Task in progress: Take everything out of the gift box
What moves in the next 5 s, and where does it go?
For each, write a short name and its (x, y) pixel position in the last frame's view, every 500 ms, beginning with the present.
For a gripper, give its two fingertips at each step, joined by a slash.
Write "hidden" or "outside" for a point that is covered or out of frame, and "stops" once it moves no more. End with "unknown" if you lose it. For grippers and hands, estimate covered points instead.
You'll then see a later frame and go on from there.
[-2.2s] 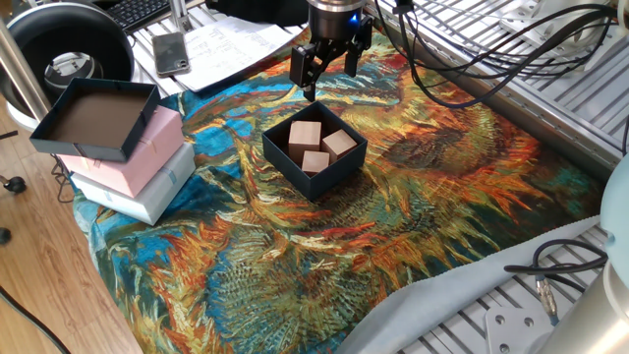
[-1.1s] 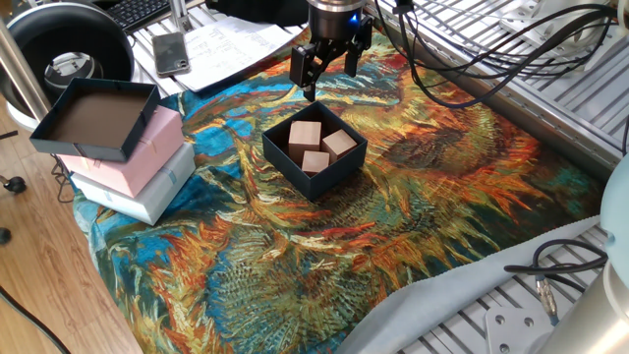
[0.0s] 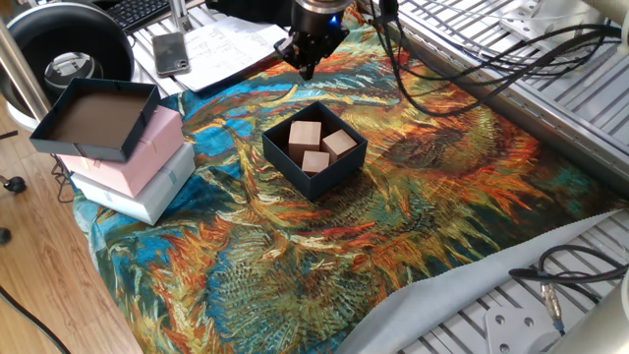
gripper: (303, 78)/(304, 77) (298, 87)/(299, 87) (298, 86)/(300, 86) (301, 84)/(303, 84) (301, 84)/(302, 83) (303, 85)/(307, 83) (295, 96)/(311, 89) (295, 107)/(313, 94) (306, 120)/(319, 98) (311, 121)/(318, 95) (314, 127)/(319, 101)

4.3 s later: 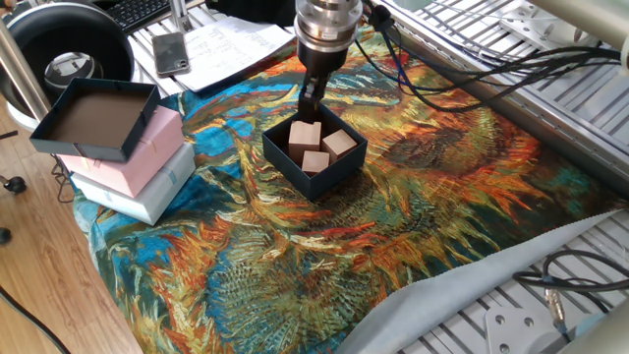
gripper: (308, 122)/(317, 97) (313, 124)/(318, 98) (316, 129)/(321, 103) (321, 131)/(325, 104) (321, 132)/(325, 105) (318, 134)/(322, 107) (311, 134)/(316, 108) (309, 137)/(314, 111) (307, 145)/(314, 117) stops

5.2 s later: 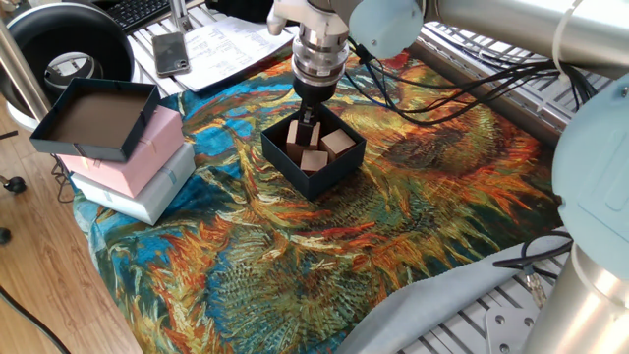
large wooden block: (303, 141) (302, 143) (302, 143) (302, 143) (303, 142) (305, 139) (312, 136) (321, 130) (338, 117) (353, 113) (367, 110)
gripper: (302, 146)/(309, 119) (302, 147)/(310, 121) (299, 147)/(308, 121) (293, 148)/(303, 122) (293, 145)/(302, 122) (291, 146)/(299, 126) (300, 140)/(308, 123) (312, 131)/(320, 114) (328, 122)/(334, 104) (343, 117)/(347, 99) (358, 115)/(362, 98)

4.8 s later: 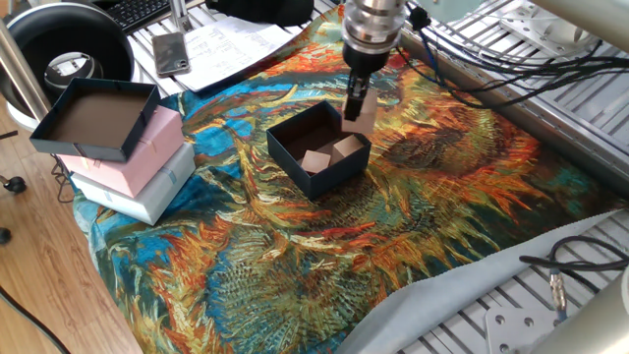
large wooden block: (360, 111) (377, 107) (384, 108) (387, 111) (382, 115) (375, 118) (370, 120) stops
gripper: (351, 116)/(355, 98) (371, 114)/(372, 96) (379, 115)/(379, 98) (379, 119)/(379, 102) (374, 122)/(374, 105) (368, 124)/(367, 107) (362, 129)/(361, 106) (363, 131)/(360, 101) (365, 133)/(361, 100) (360, 128)/(358, 100) (351, 125)/(351, 104)

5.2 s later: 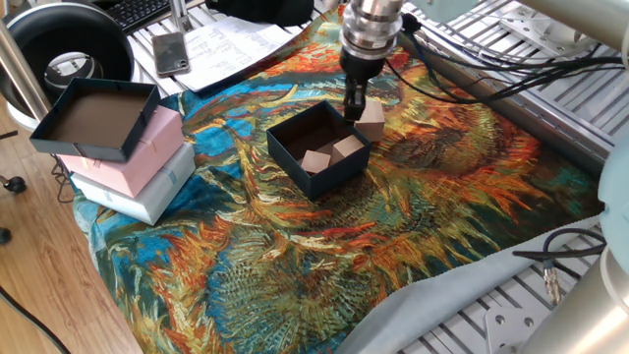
gripper: (347, 125)/(347, 106) (337, 129)/(337, 110) (329, 135)/(331, 116) (324, 145)/(325, 124) (321, 150)/(322, 129) (316, 152)/(321, 132) (314, 157)/(323, 138) (312, 166)/(323, 145) (309, 171)/(320, 151) (309, 170)/(320, 149) (313, 167)/(323, 146)

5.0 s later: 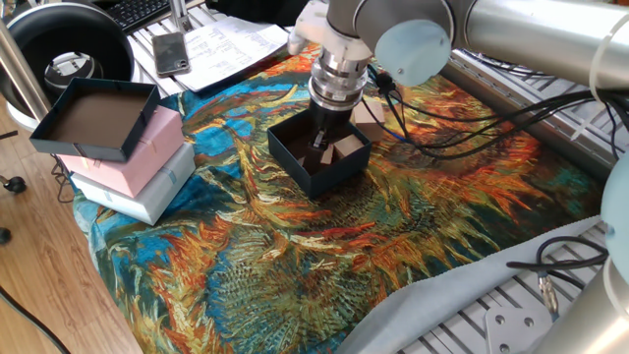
small wooden block: (318, 160) (319, 160) (319, 160) (319, 159) (319, 158) (319, 158) (319, 158) (320, 159) (324, 156) (338, 146) (354, 136)
small wooden block: (348, 153) (348, 153) (348, 153) (348, 153) (348, 153) (348, 153) (348, 153) (348, 153) (350, 153) (365, 153) (379, 153)
dark blue gift box: (319, 148) (319, 148) (319, 148) (319, 148) (319, 148) (319, 148) (319, 148) (320, 148) (322, 148) (337, 148) (350, 153)
gripper: (313, 167)/(323, 146) (315, 167)/(324, 146) (320, 161)/(329, 139) (323, 159)/(331, 136) (328, 160)/(330, 133) (330, 160)/(323, 132) (329, 161)/(318, 134) (321, 166)/(311, 143) (319, 164)/(313, 149) (335, 151)/(331, 136) (350, 141)/(345, 126)

